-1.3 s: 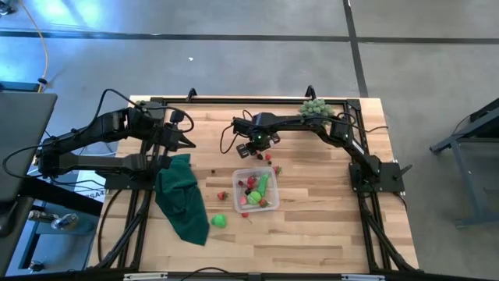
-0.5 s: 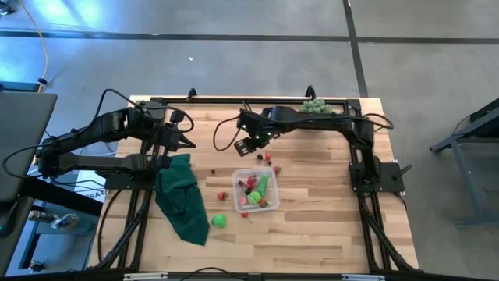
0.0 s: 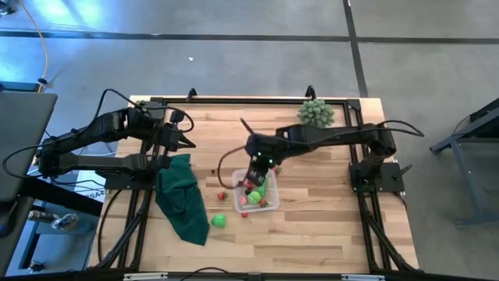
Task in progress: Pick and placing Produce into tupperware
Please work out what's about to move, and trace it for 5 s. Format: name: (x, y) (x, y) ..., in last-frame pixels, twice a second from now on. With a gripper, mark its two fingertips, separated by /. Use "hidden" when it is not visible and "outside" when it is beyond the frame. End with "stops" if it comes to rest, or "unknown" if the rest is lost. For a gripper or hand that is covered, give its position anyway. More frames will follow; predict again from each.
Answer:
robot's right gripper: (252, 169)/(254, 164) (257, 187)/(258, 181) (253, 190)/(254, 185) (252, 189)/(253, 183) (250, 189)/(253, 179) (253, 156)/(259, 147) (254, 155)/(260, 148) (256, 156)/(262, 149) (255, 162)/(261, 154) stops

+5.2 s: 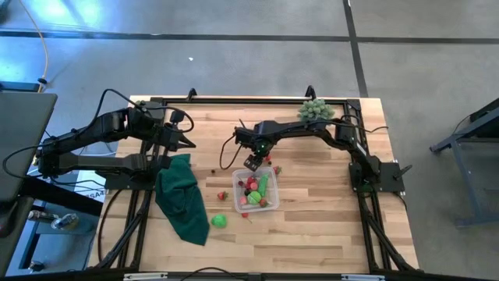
robot's right gripper: (256, 161)/(262, 153) (256, 159)/(260, 152) (257, 158)/(260, 154) (258, 158)/(260, 155) (257, 157)/(260, 154) (252, 147)/(254, 144) (247, 170)/(250, 166) (249, 187)/(251, 184) (247, 191)/(250, 185) (247, 187)/(251, 178) (266, 151)/(270, 142)

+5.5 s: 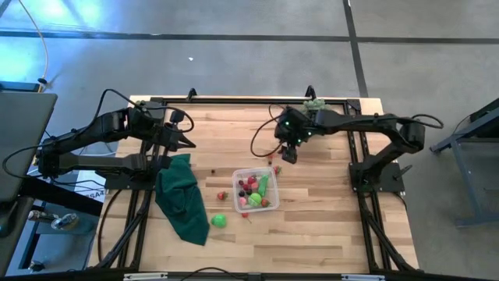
small red strawberry: (270, 155) (270, 155) (270, 155) (270, 155) (270, 155) (270, 155) (271, 155) (270, 153) (268, 145) (260, 163) (253, 181)
robot's right gripper: (278, 153)/(279, 144) (272, 156)/(273, 147) (271, 156)/(273, 147) (269, 159)/(271, 150) (269, 160)/(271, 152) (268, 159)/(270, 151) (268, 158)/(270, 153) (267, 156)/(269, 152) (267, 142)/(268, 137) (266, 157)/(266, 151) (255, 187)/(255, 181)

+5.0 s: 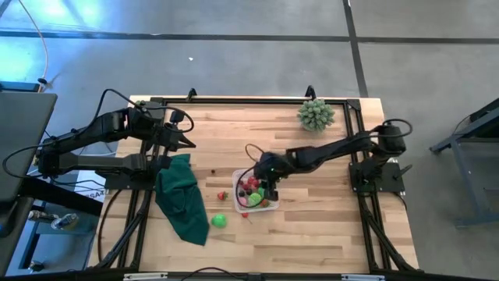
robot's right gripper: (255, 187)/(255, 181) (255, 193)/(255, 187) (253, 190)/(252, 182) (269, 162)/(270, 154) (281, 169)/(282, 161) (278, 173)/(279, 162) (276, 177)/(276, 165) stops

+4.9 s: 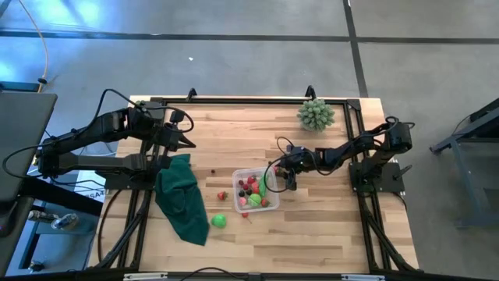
small red strawberry: (256, 190) (256, 190) (256, 190) (256, 190) hidden hidden hidden hidden hidden hidden (257, 200)
red strawberry with green top: (278, 169) (278, 167) (280, 154) (263, 166) (248, 186) (248, 187) (248, 188) (248, 188) (250, 192) stops
robot's right gripper: (274, 175)/(274, 168) (274, 173)/(275, 166) (278, 157)/(279, 150) (263, 174)/(263, 166) (250, 193)/(249, 186) (249, 191)/(249, 183) (249, 192)/(247, 182) (256, 201)/(254, 191) (259, 215)/(256, 204) (255, 204)/(253, 193) (255, 161)/(256, 151)

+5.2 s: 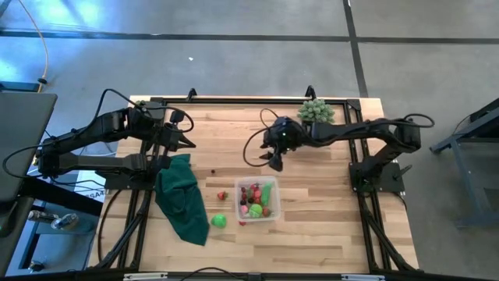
small dark blueberry: hidden hidden (270, 162) (270, 162) (270, 162) (270, 162) (270, 162) (270, 162) (270, 161) (269, 157) (263, 149)
robot's right gripper: (259, 158)/(260, 149) (270, 160)/(271, 151) (272, 164)/(273, 155) (267, 167)/(267, 158) (268, 167)/(268, 159) (270, 168)/(271, 162) (271, 169)/(272, 163) (271, 168)/(272, 164) (271, 168)/(271, 165) (269, 158)/(269, 155) (260, 154)/(260, 151)

